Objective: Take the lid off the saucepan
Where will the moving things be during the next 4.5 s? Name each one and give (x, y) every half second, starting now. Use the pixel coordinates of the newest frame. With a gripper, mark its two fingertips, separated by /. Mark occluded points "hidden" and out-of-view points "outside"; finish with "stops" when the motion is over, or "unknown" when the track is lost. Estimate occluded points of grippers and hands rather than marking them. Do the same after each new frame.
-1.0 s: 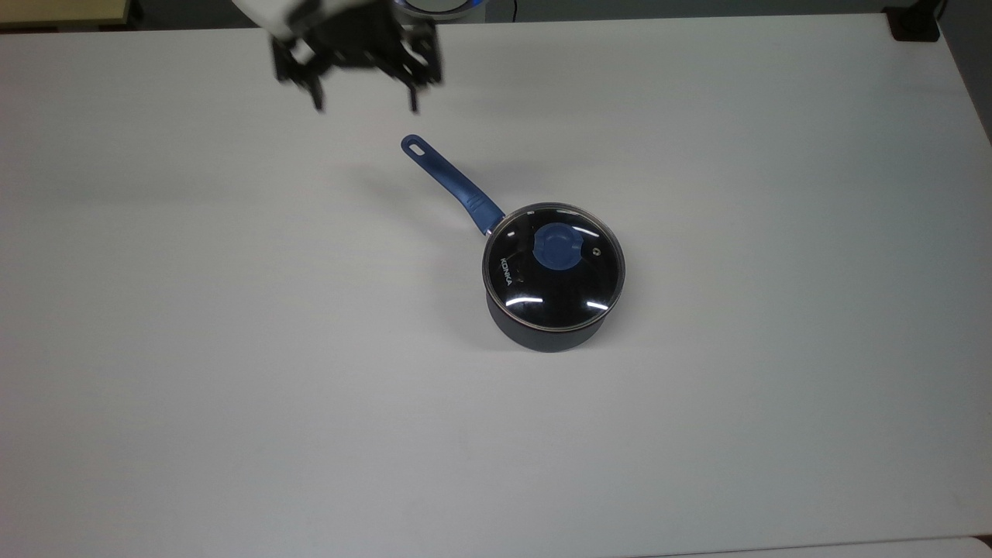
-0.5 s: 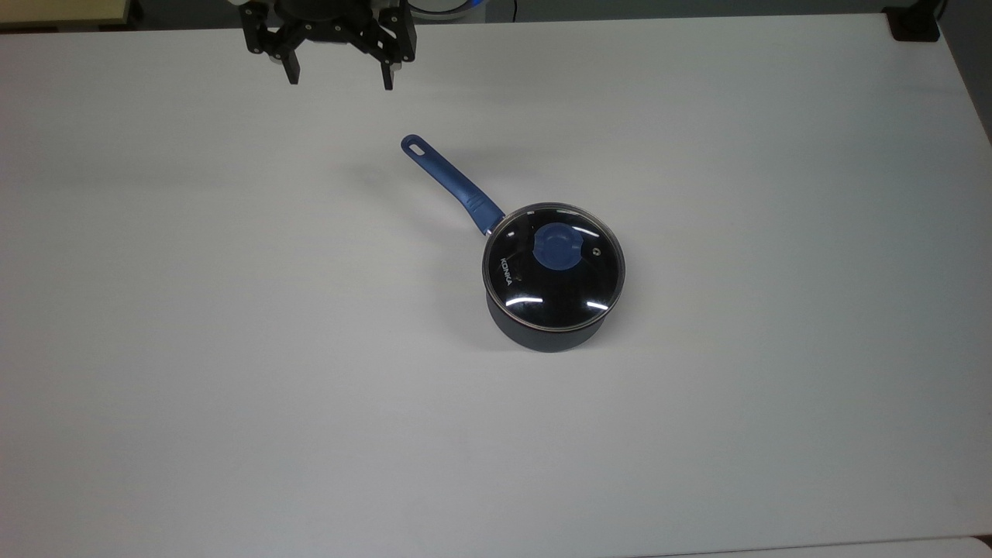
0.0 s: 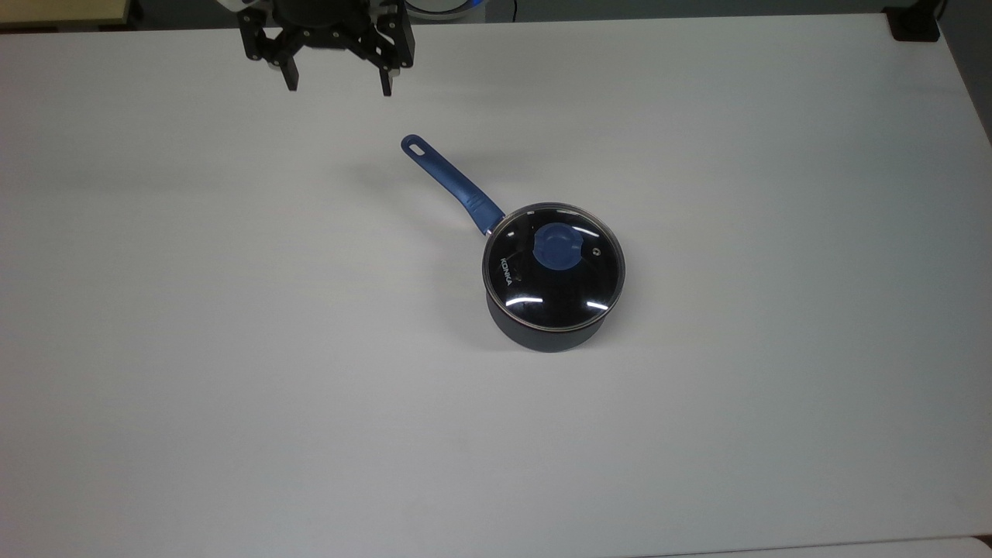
glass lid with blue knob: (553, 267) (553, 267) (553, 267) (553, 267) (547, 268) (533, 263) (417, 234) (307, 247) (311, 274) (312, 273)
gripper: (299, 84)/(384, 89) (386, 198)/(470, 199) (475, 241)/(556, 237) (523, 253)/(598, 245) (525, 262)/(577, 257) (519, 253)/(571, 249) (390, 218)/(446, 216) (268, 236)/(319, 237) (285, 263)/(331, 262) (267, 251)/(338, 253)

